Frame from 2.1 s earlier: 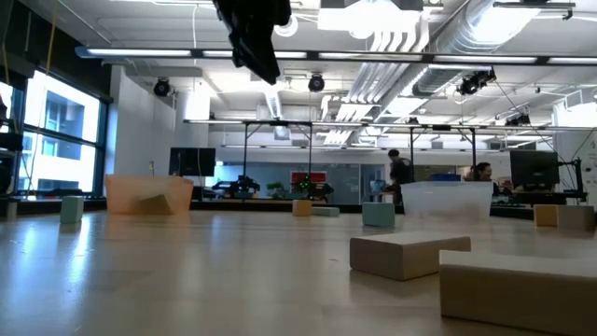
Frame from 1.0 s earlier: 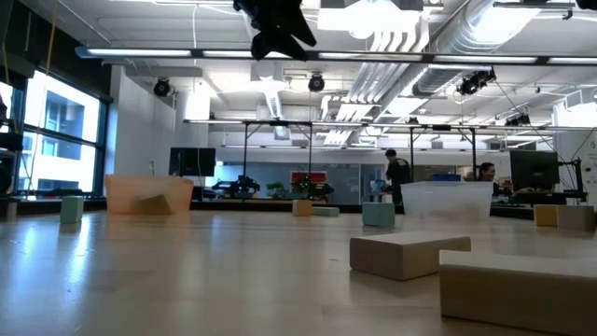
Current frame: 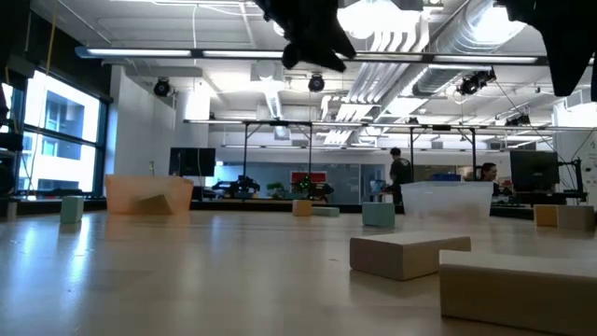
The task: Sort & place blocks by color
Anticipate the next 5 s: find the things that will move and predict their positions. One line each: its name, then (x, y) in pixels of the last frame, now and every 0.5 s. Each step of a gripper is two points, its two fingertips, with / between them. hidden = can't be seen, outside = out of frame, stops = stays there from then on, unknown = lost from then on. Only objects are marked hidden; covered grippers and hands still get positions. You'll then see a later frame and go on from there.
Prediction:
teal block: (379, 215) (379, 215) (379, 215) (379, 215) (379, 215) (377, 215) (370, 215) (353, 197) (314, 154) (274, 110) (206, 121)
robot's left gripper: (344, 69)/(352, 59) (368, 120)/(377, 115) (374, 140)/(383, 133) (372, 160)/(384, 154) (373, 184)/(385, 181) (380, 199)/(392, 198) (370, 220)/(381, 221) (363, 219)/(368, 219) (336, 177)/(340, 173) (283, 111)/(288, 109) (206, 127)/(213, 127)
robot's right gripper: (565, 95)/outside (547, 104)/(586, 104) (512, 107)/(545, 108) (511, 107)/(543, 108) (510, 107)/(541, 108) (510, 107)/(542, 108) (513, 108)/(546, 108) (501, 110)/(530, 110) (451, 95)/(471, 98) (422, 98)/(437, 101) (406, 102)/(418, 106)

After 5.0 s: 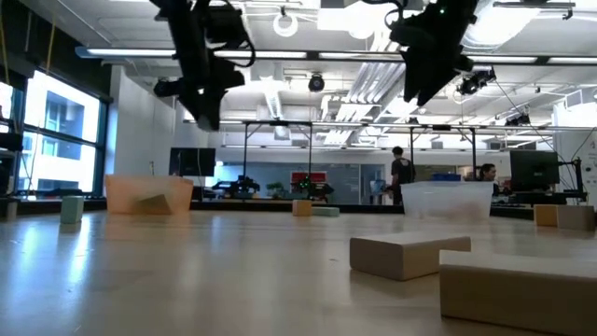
teal block: (206, 121) (165, 155) (150, 173) (130, 196) (121, 205) stops
tan rectangular block: (410, 255) (410, 255) (410, 255) (410, 255) (410, 255) (410, 255) (410, 255) (410, 255) (429, 246) (474, 225) (519, 204)
robot's left gripper: (206, 127)/(213, 127) (163, 160)/(172, 162) (144, 175)/(158, 179) (148, 167)/(164, 171) (164, 110)/(179, 105) (164, 79)/(175, 66) (161, 71)/(170, 57) (157, 72)/(167, 59) (157, 73)/(167, 59) (157, 73)/(167, 59) (146, 95)/(155, 84)
robot's right gripper: (406, 102)/(418, 106) (399, 102)/(409, 106) (399, 102)/(409, 106) (378, 80)/(386, 91) (360, 28)/(363, 52) outside/(346, 26) (400, 59)/(362, 91) (436, 172)/(376, 182) (454, 256)/(386, 248) (434, 249)/(413, 252) (535, 203)/(507, 205)

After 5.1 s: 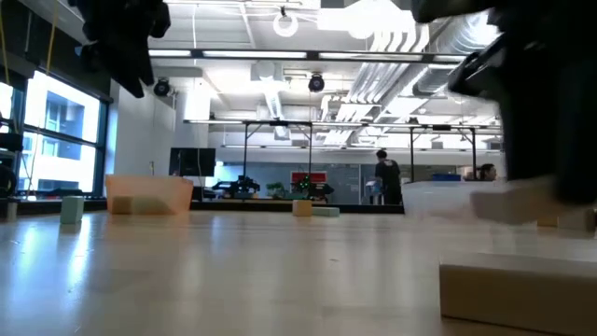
robot's right gripper: (560, 190)/(532, 191) outside outside outside outside outside outside (495, 86)/(501, 81) (511, 111)/(525, 106) (483, 124)/(495, 120) (483, 140)/(493, 137)

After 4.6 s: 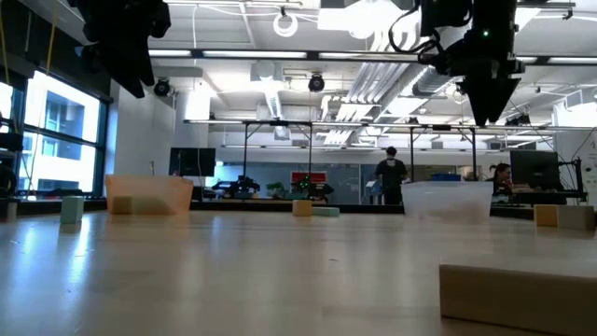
orange block: (548, 216) (548, 216) (548, 216) (548, 216) (548, 216) (540, 213) (453, 167) (433, 163) (446, 182) (443, 192) (443, 203)
robot's right gripper: (480, 126)/(492, 123) (484, 145)/(493, 142) (520, 167)/(523, 162) (542, 202)/(544, 193) (548, 226)/(554, 214) (544, 219)/(547, 214) (440, 169)/(445, 168) (423, 163)/(430, 161) (439, 190)/(447, 188) (431, 188)/(441, 187) (429, 188)/(441, 185)

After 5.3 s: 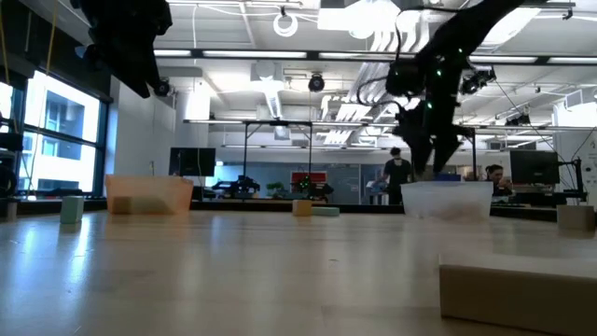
flat green block: (326, 212) (326, 212) (326, 212) (326, 212) (326, 212) (326, 212) (326, 212) (324, 189) (322, 165) (321, 142) (296, 92)
robot's left gripper: (150, 98)/(160, 90) (151, 97)/(165, 91) (149, 103)/(166, 98) (146, 108)/(164, 102) (146, 108)/(164, 102) (146, 108)/(164, 102) (146, 108)/(164, 102) (146, 108)/(164, 102) (146, 108)/(164, 102) (152, 106)/(169, 100) (200, 81)/(212, 69)
robot's right gripper: (418, 175)/(434, 173) (348, 110)/(362, 118) (313, 69)/(324, 78) (318, 131)/(331, 137) (316, 168)/(329, 171) (321, 197)/(335, 198) (322, 203)/(336, 202) (324, 218)/(336, 215) (340, 199)/(346, 198) (325, 144)/(330, 146) (281, 97)/(285, 102)

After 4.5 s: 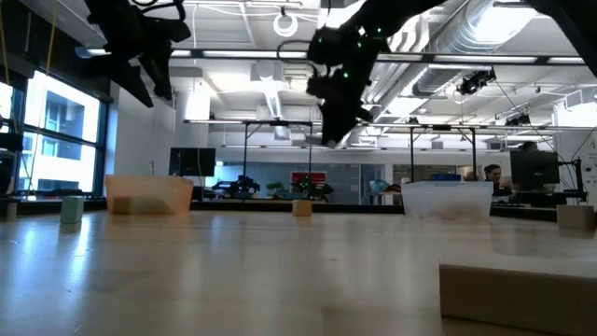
flat green block: (321, 142) (296, 92) (271, 42) (264, 25) (259, 14) (256, 27) (254, 41) (218, 81) (183, 121) (147, 161) (147, 196)
robot's left gripper: (152, 106)/(169, 100) (200, 81)/(212, 69) (227, 52)/(236, 35) (243, 21)/(248, 0) (260, 23)/(264, 2) (265, 16)/(267, 4) (258, 43)/(261, 33) (205, 104)/(213, 101) (162, 134)/(171, 135) (148, 159)/(158, 162) (144, 162)/(159, 167)
robot's right gripper: (325, 144)/(330, 146) (281, 97)/(285, 102) (275, 42)/(277, 50) (265, 9)/(265, 19) (262, 6)/(263, 16) (263, 8)/(264, 18) (269, 21)/(273, 46) (292, 73)/(303, 89) (317, 94)/(329, 106) (369, 100)/(377, 114) (377, 88)/(380, 106)

